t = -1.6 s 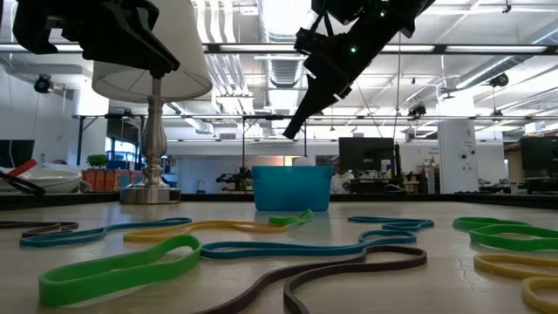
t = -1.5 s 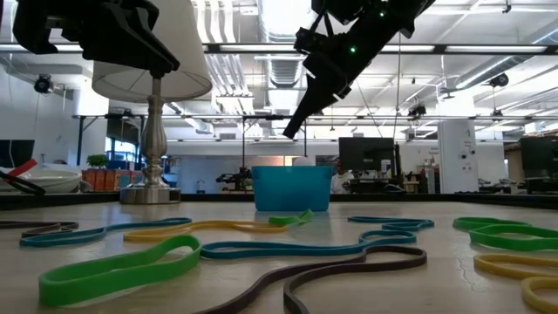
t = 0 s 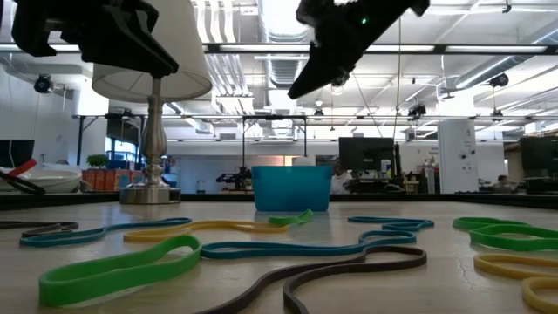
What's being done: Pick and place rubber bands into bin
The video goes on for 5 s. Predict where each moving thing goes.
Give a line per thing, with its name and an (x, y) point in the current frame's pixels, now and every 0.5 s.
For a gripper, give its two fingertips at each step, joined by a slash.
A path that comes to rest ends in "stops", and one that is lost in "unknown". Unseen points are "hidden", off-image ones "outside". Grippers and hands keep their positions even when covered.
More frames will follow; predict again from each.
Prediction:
robot's left gripper: (176, 67)/(171, 69) (170, 72)/(164, 72) (136, 130)/(125, 131) outside outside outside outside outside outside (133, 86)/(133, 86) (222, 64)/(222, 64)
robot's right gripper: (290, 96)/(291, 97) (326, 48)/(320, 54) (392, 41)/(377, 48) (399, 58)/(387, 62) (390, 46)/(380, 51) stops

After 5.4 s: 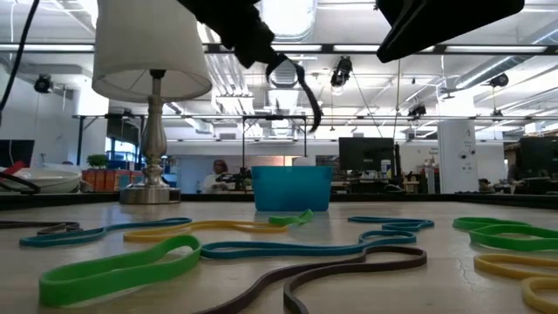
thick brown rubber band: (295, 94) (288, 123) (298, 160) (298, 163) hidden hidden hidden hidden hidden hidden hidden
robot's left gripper: (276, 61)/(276, 61) (291, 84)/(291, 84) (293, 132)/(293, 132) (290, 134)/(291, 136) (281, 140)/(283, 146) (274, 120)/(275, 125) (174, 85)/(162, 85) (84, 88)/(55, 84) (66, 80)/(31, 74) stops
robot's right gripper: (390, 55)/(382, 58) (390, 56)/(382, 58) (390, 56)/(382, 59) (390, 56)/(382, 59) (391, 59)/(383, 62) (394, 70)/(386, 73) (367, 64)/(360, 67) (298, 149)/(294, 147) (289, 197)/(286, 195) (282, 220)/(278, 217) (287, 223)/(287, 223)

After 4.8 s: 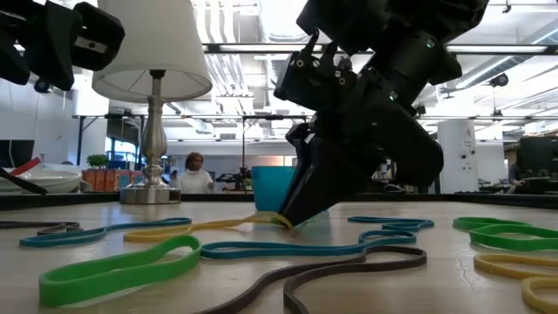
small green rubber band: (293, 219) (296, 216) (289, 161) (273, 137) (280, 157) (286, 173) hidden hidden hidden hidden hidden
robot's left gripper: (66, 83)/(31, 77) (68, 83)/(33, 78) (74, 84)/(42, 80) (76, 80)/(43, 75) (76, 80)/(43, 75) (76, 80)/(43, 75) (109, 103)/(88, 104) (96, 159)/(79, 162) (77, 190)/(61, 192) (67, 222)/(47, 226) (40, 246)/(38, 247)
robot's right gripper: (288, 224)/(285, 221) (292, 213)/(292, 213) (283, 144)/(283, 144) (267, 121)/(267, 121) (281, 154)/(281, 154) (282, 157)/(285, 155) (285, 138)/(288, 135) (308, 96)/(304, 96) (314, 73)/(309, 73) stops

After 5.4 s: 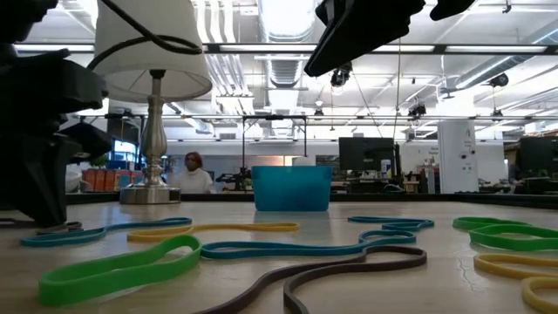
thin brown rubber band: (38, 227) (62, 215) (131, 175) (184, 133) (224, 117) (259, 106) (276, 125) (286, 148) (292, 162) hidden hidden
robot's left gripper: (48, 238)/(48, 238) (105, 188)/(105, 189) (153, 124)/(153, 124) (183, 68)/(183, 68) (213, 62)/(213, 62) (257, 48)/(257, 48) (275, 75)/(275, 75) (290, 123)/(290, 123) (287, 127)/(289, 131) (262, 138)/(263, 146) (198, 144)/(195, 152)
robot's right gripper: (314, 72)/(310, 73) (315, 73)/(310, 73) (315, 73)/(311, 74) (316, 65)/(312, 67) (346, 83)/(345, 82) (356, 79)/(354, 77) (356, 79)/(354, 77) (357, 82)/(355, 80) (357, 82)/(355, 80) (359, 85)/(357, 83) (366, 109)/(363, 108)

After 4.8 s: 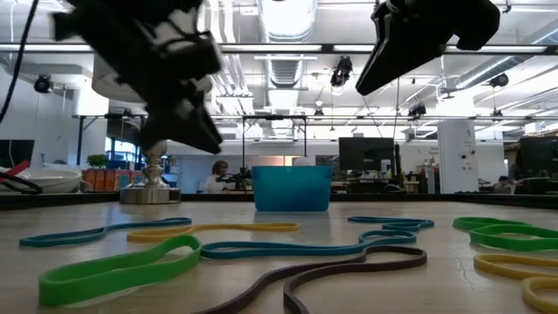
blue rubber band: (393, 223) (393, 223) (393, 223) (393, 223) (394, 222) (390, 217) (370, 199) (337, 166) (304, 133) hidden hidden
robot's left gripper: (220, 140)/(219, 148) (179, 143)/(173, 152) (175, 141)/(168, 150) stops
robot's right gripper: (361, 93)/(359, 91) (379, 129)/(373, 129) (399, 189)/(394, 186) (396, 217)/(392, 214) (406, 231)/(403, 229) (401, 223)/(401, 222) (351, 153)/(351, 153) (307, 70)/(307, 70) (285, 60)/(285, 60) (290, 113)/(290, 113) (294, 139)/(294, 138)

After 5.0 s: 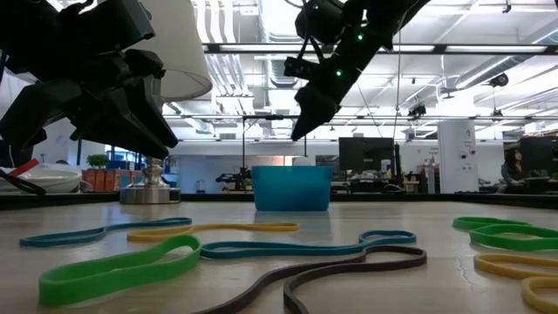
blue rubber band: (104, 231) (104, 231) (104, 231) (97, 227) (104, 222) (148, 200) (219, 153) (276, 127) (293, 135) hidden hidden
robot's left gripper: (173, 143)/(166, 152) (148, 168)/(134, 174) (161, 213)/(150, 220) (141, 228)/(134, 232) (122, 237)/(120, 238) (175, 190)/(175, 190) (231, 120)/(231, 120) (276, 100)/(276, 100) (283, 113)/(283, 113) (287, 130)/(289, 134) (278, 121)/(280, 127)
robot's right gripper: (294, 139)/(294, 138) (289, 131)/(289, 130) (299, 90)/(295, 91) (314, 62)/(310, 63) (314, 61)/(311, 62) (318, 67)/(315, 68) (383, 120)/(381, 121) (424, 174)/(421, 172) (421, 172)/(419, 170) (419, 171)/(417, 169) (414, 170)/(413, 168)

